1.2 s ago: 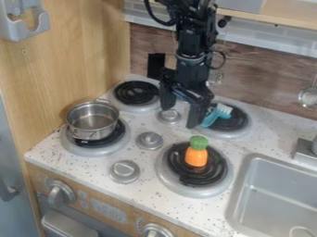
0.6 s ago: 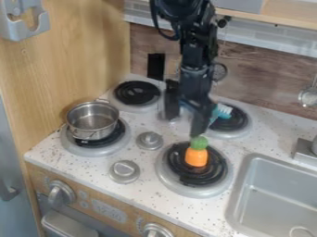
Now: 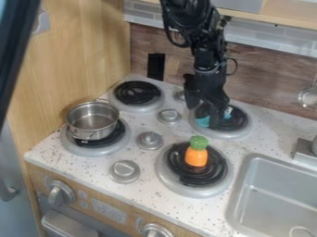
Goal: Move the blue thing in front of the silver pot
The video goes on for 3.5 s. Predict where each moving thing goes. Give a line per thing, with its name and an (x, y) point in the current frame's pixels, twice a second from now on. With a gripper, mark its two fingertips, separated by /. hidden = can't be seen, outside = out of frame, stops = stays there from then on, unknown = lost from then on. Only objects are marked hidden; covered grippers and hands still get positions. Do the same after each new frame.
blue brush with white bristles: (215, 115) (215, 115) (215, 115) (214, 116) (195, 112) (160, 100) (152, 106) (143, 120)
black robot gripper: (191, 108)/(213, 128) (187, 116)/(206, 133) (189, 122)/(204, 136) (189, 128)/(203, 138) (172, 126)/(187, 134) (138, 115)/(153, 124) (133, 115)/(152, 125) (130, 117)/(157, 129)

